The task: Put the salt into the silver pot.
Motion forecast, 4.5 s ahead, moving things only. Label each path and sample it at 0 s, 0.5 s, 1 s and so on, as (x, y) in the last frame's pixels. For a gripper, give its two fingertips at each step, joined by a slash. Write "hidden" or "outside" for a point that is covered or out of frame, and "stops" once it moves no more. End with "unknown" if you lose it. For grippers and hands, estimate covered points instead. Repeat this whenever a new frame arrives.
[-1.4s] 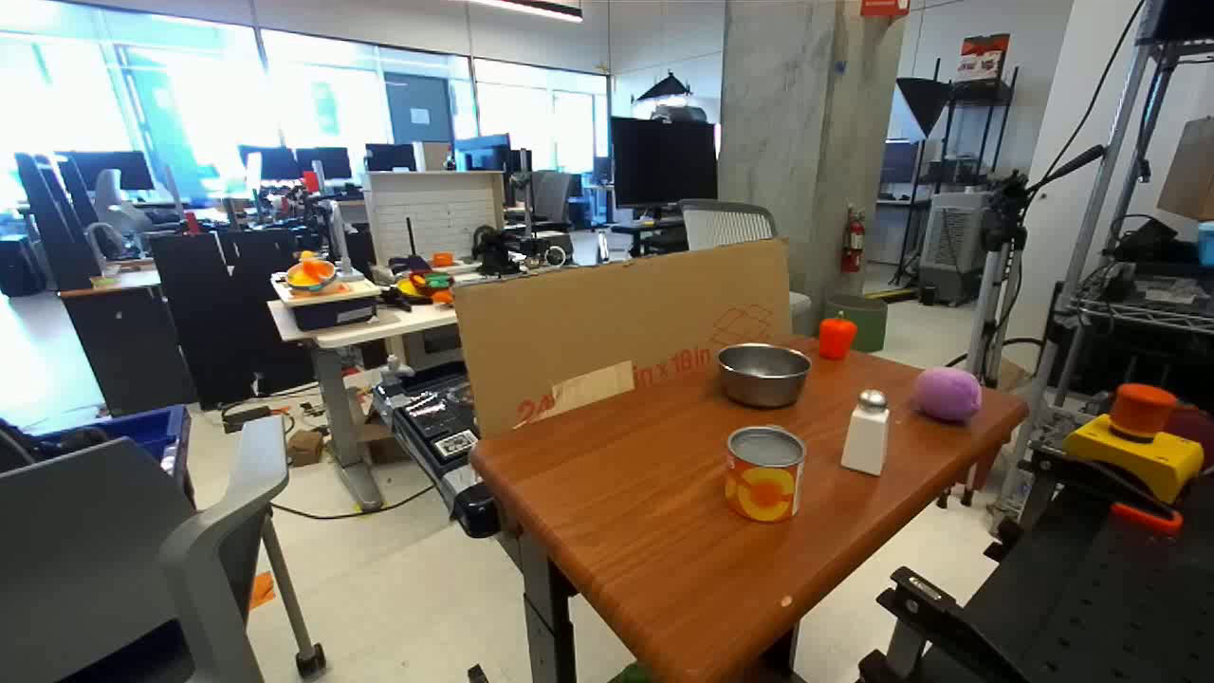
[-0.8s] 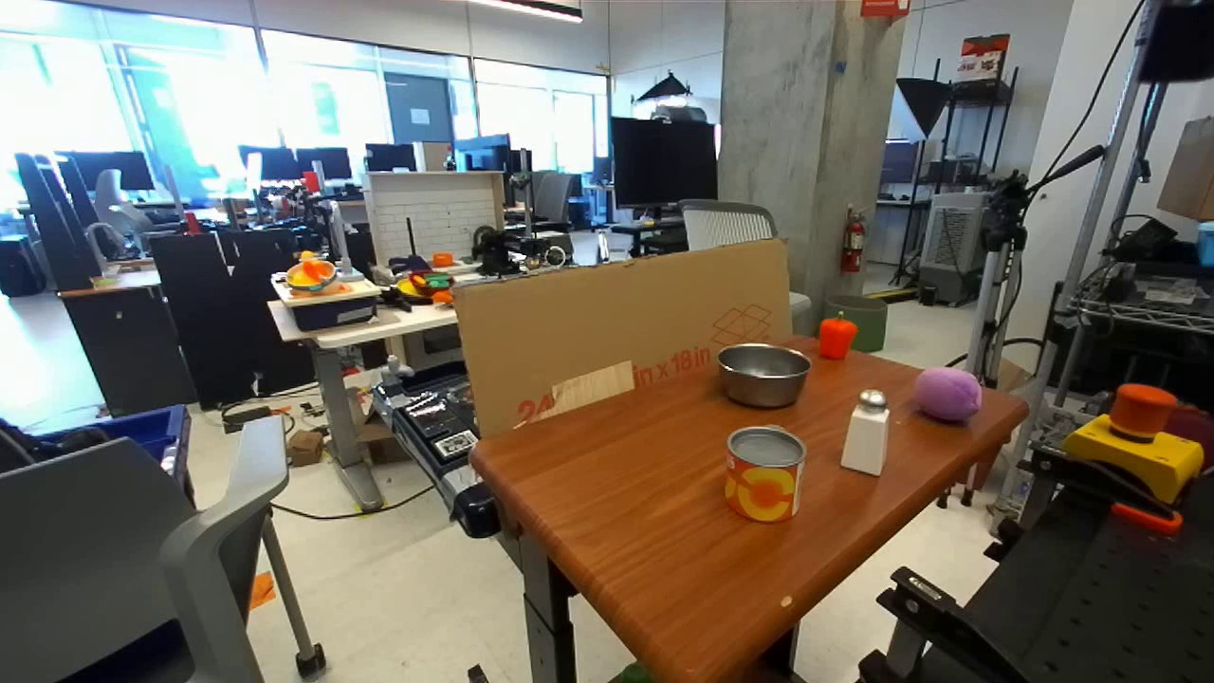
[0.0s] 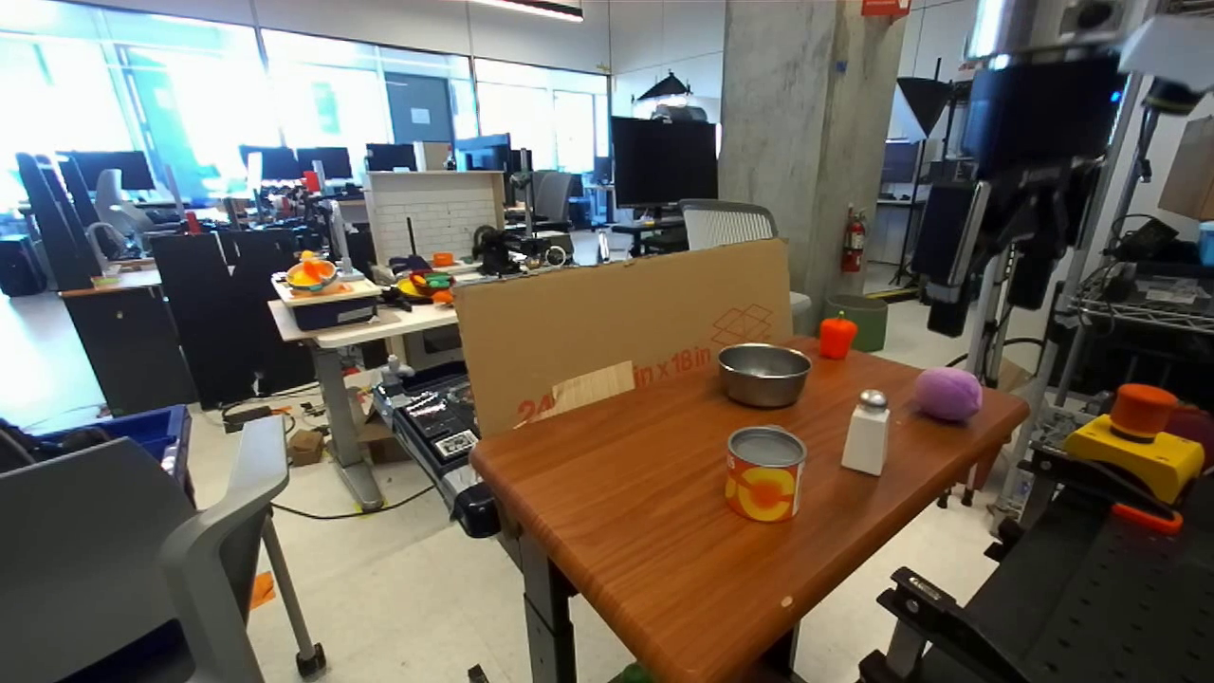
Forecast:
white salt shaker: (867, 434) (867, 434) (867, 434) (867, 434) (867, 434) (843, 387) (815, 331) (791, 329) (774, 363) (761, 368)
gripper: (1018, 305)/(946, 330) (999, 390)/(963, 426) (923, 404)/(904, 450) (884, 407)/(870, 455) (871, 433)/(861, 468) (851, 421)/(843, 436) (816, 322)/(802, 331) (787, 338)/(773, 347) (772, 379)/(757, 389) (766, 357)/(734, 377)

